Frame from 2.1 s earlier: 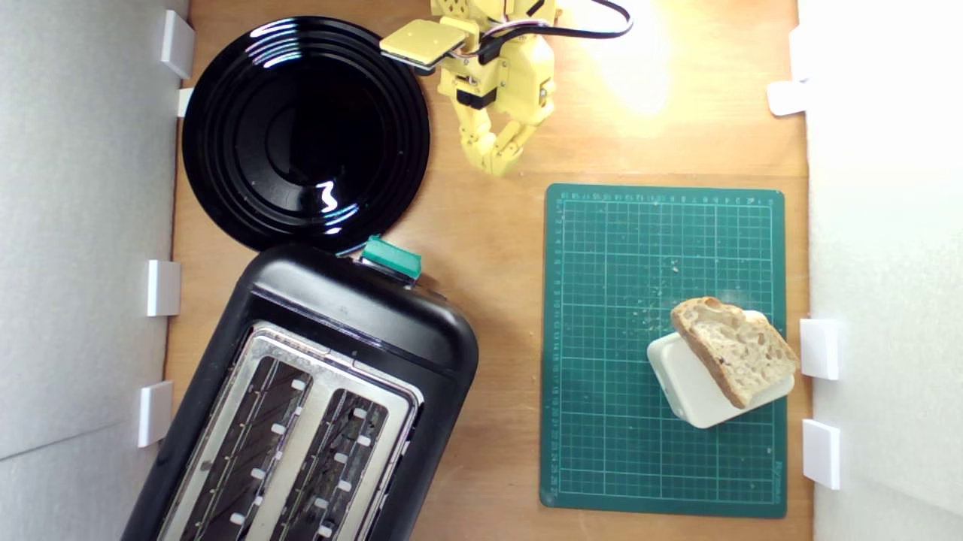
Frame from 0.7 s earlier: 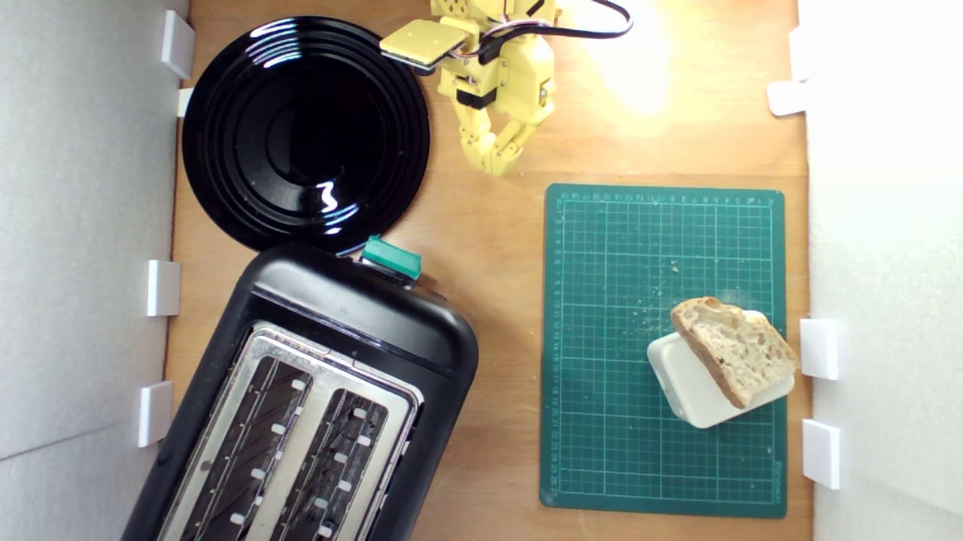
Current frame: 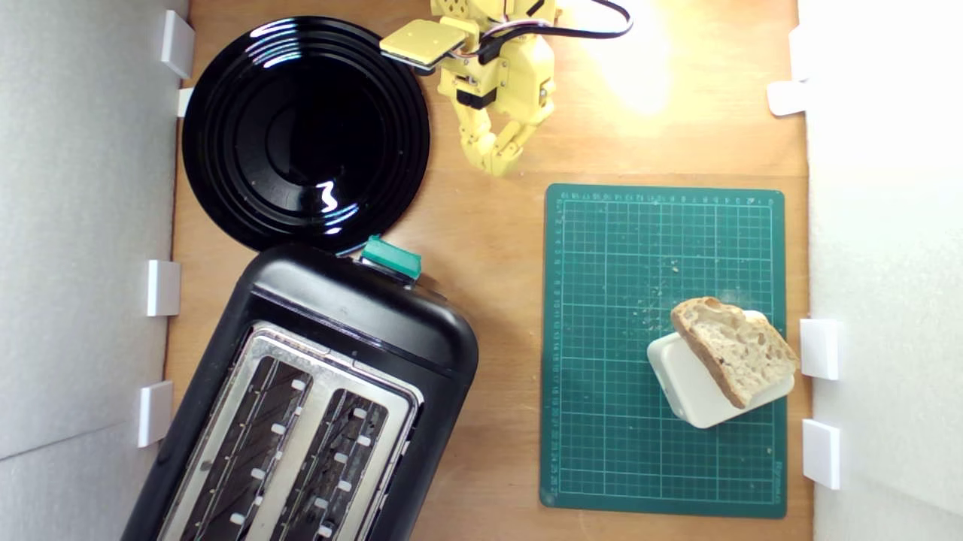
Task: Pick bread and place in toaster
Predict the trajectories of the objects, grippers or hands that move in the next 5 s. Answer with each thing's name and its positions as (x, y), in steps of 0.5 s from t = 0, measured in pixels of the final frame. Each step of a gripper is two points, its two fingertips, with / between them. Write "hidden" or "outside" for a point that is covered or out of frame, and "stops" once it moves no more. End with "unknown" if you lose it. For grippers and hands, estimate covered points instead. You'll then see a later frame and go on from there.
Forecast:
robot's right gripper: (491, 171)/(486, 166) (491, 171)/(486, 166) (491, 171)/(486, 166) (497, 170)/(492, 166) (514, 168)/(510, 164) (524, 178)/(518, 174) (538, 225)/(533, 221) (591, 236)/(586, 235) (625, 222)/(621, 221) (631, 212)/(627, 212) (643, 258)/(626, 254)

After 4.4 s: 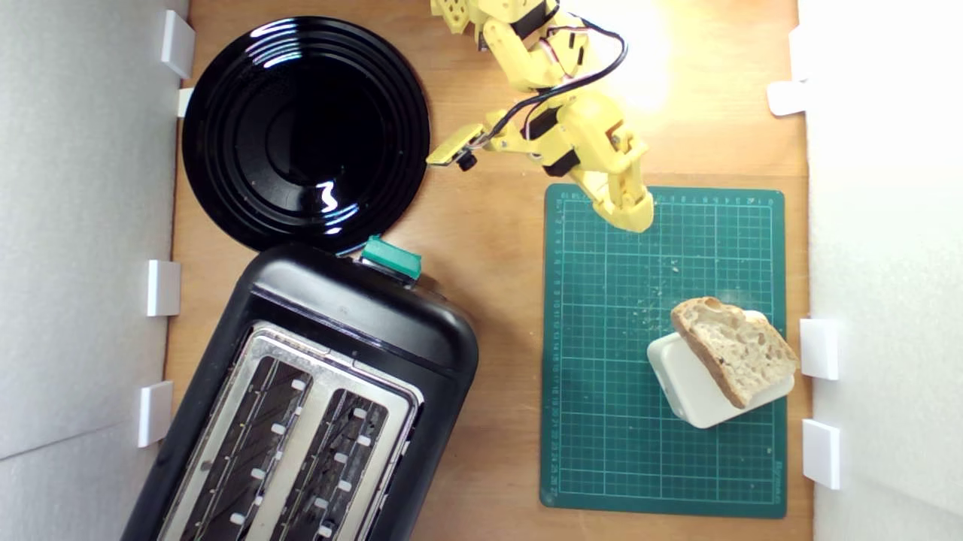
robot's right gripper: (631, 209)/(626, 210) (638, 252)/(626, 249) (669, 260)/(639, 253) (694, 264)/(659, 261) (690, 290)/(657, 287) (703, 298)/(667, 297) (713, 305)/(676, 306) (717, 312)/(680, 312) (728, 319)/(689, 320) (723, 315)/(695, 316) (710, 308)/(695, 308)

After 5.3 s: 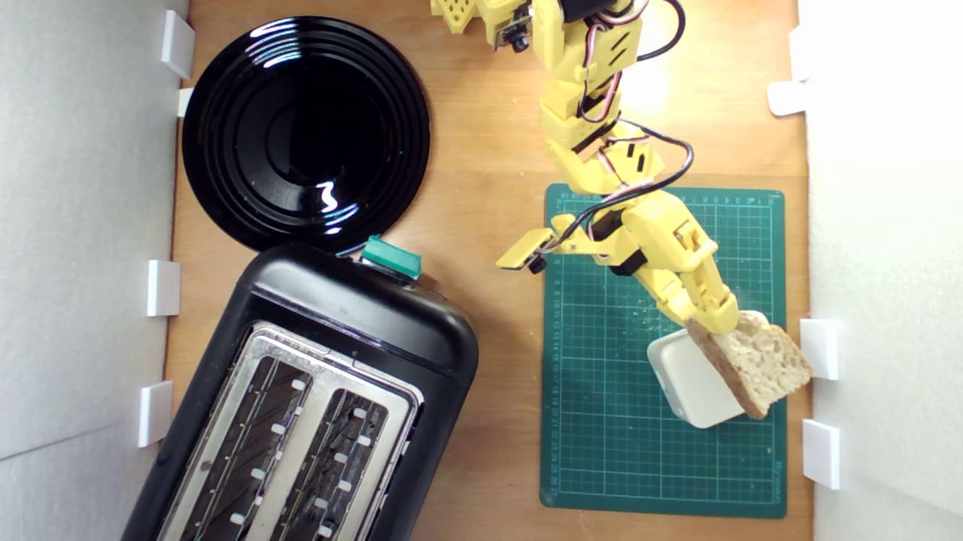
slice of bread: (748, 359) (786, 375) (797, 389) (703, 381) (513, 364) (347, 366) (256, 368) (241, 378) (242, 380) (244, 389) (253, 404)
robot's right gripper: (712, 311)/(697, 312) (759, 361)/(732, 360) (783, 364)/(743, 365) (689, 347)/(637, 343) (530, 306)/(482, 294) (364, 317)/(320, 291) (276, 323)/(233, 288) (276, 349)/(237, 315) (254, 353)/(218, 320) (265, 367)/(231, 335) (271, 382)/(238, 353)

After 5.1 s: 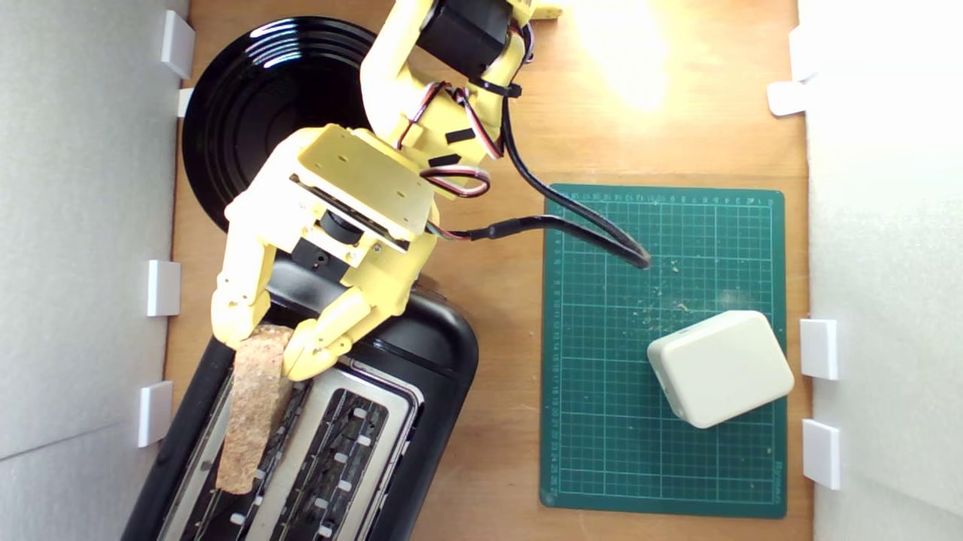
slice of bread: (256, 407) (253, 439) (245, 451) (254, 446) (263, 440) stops
robot's right gripper: (276, 386)/(244, 356) (288, 415)/(259, 389) (298, 425)/(271, 401) (304, 440)/(258, 398) (325, 451)/(258, 400) (414, 338)/(336, 309) (583, 349)/(542, 325) (539, 249)/(529, 241) (517, 209)/(514, 206) (513, 205)/(511, 203) (506, 188)/(504, 186)

